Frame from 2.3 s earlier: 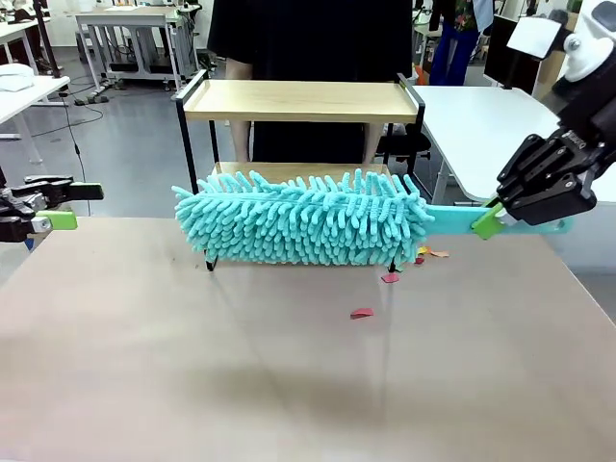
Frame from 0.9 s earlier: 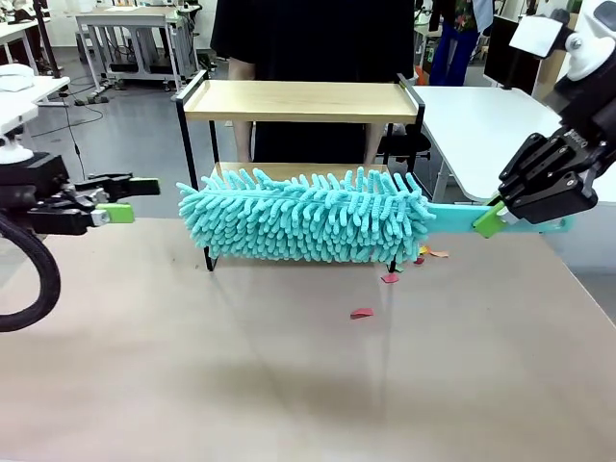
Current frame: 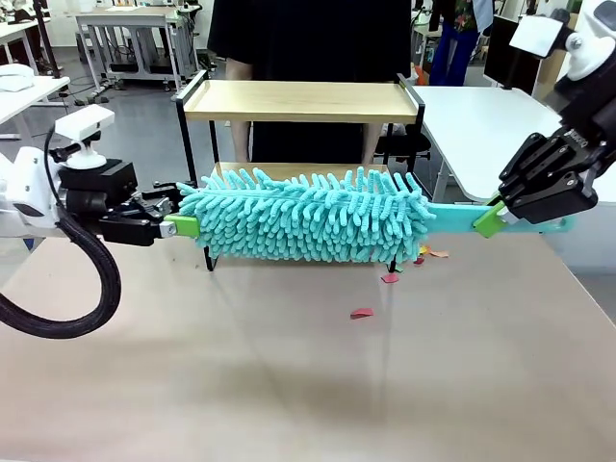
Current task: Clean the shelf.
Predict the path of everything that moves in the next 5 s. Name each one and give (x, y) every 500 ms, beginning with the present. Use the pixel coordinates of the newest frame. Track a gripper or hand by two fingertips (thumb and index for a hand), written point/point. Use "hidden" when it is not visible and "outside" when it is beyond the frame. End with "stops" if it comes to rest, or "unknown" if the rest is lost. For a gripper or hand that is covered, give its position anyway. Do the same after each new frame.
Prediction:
turquoise microfiber duster: (372, 217) (372, 217) (372, 216) (373, 216) (373, 214) (373, 213) (373, 213) (360, 195) (295, 109) (229, 23) (149, 36)
robot's left gripper: (201, 227)/(223, 197) (230, 233)/(251, 202) (246, 229)/(260, 207) (256, 222)/(261, 215) (258, 218)/(261, 213) (258, 220)/(261, 214) (258, 220)/(261, 215) (258, 220)/(261, 215) (243, 190)/(246, 185) (165, 29)/(164, 26) outside
robot's right gripper: (475, 224)/(477, 229) (475, 224)/(477, 229) (475, 224)/(477, 229) (476, 224)/(477, 229) (476, 218)/(480, 232) (480, 201)/(487, 227) (547, 87)/(545, 110) outside outside outside outside

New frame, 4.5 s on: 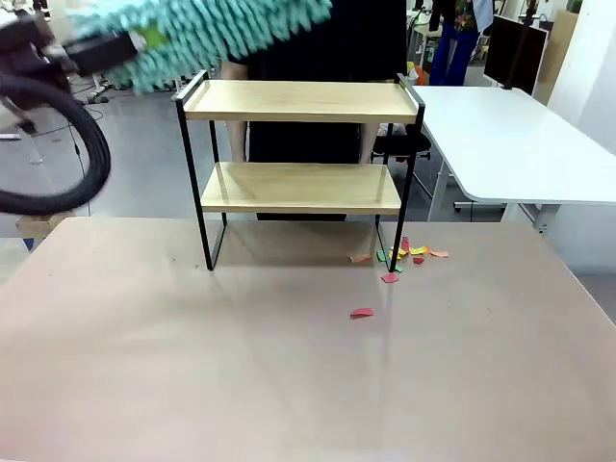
turquoise microfiber duster: (229, 23) (149, 36) (68, 49) (54, 75) (57, 103) (58, 109) (58, 109) (58, 110) (58, 110) (57, 114) (58, 118)
hand on the left: outside outside outside outside outside outside (174, 192)/(181, 201) (52, 85)/(69, 119) (87, 76)/(96, 108) (95, 84)/(104, 107) (96, 87)/(105, 109)
robot's left gripper: (165, 29)/(164, 26) outside outside (15, 107)/(5, 106) (30, 125)/(21, 124) (30, 126)/(21, 125) (30, 126)/(21, 125) (30, 126)/(21, 125) (30, 126)/(21, 125) (49, 132)/(6, 126) (49, 122)/(2, 120)

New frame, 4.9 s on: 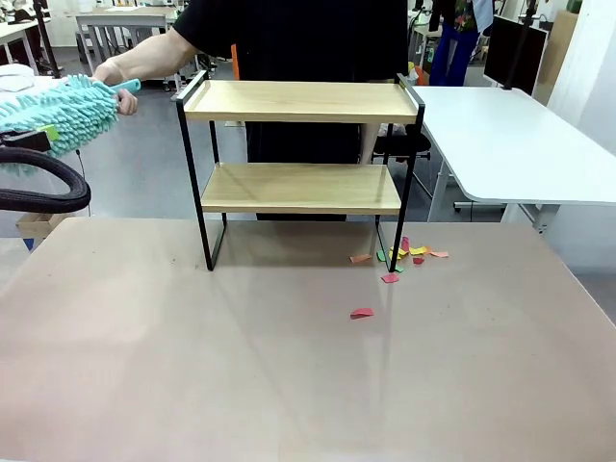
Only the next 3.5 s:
turquoise microfiber duster: (58, 118) (58, 118) (63, 116) (87, 129) (130, 166) (156, 189) hidden hidden
hand on the left: (96, 88)/(105, 110) (95, 84)/(103, 107) (100, 82)/(108, 107) (119, 94)/(125, 116) (148, 131)/(152, 144) (166, 153)/(168, 161) outside outside
robot's left gripper: (52, 130)/(8, 126) outside outside outside stops

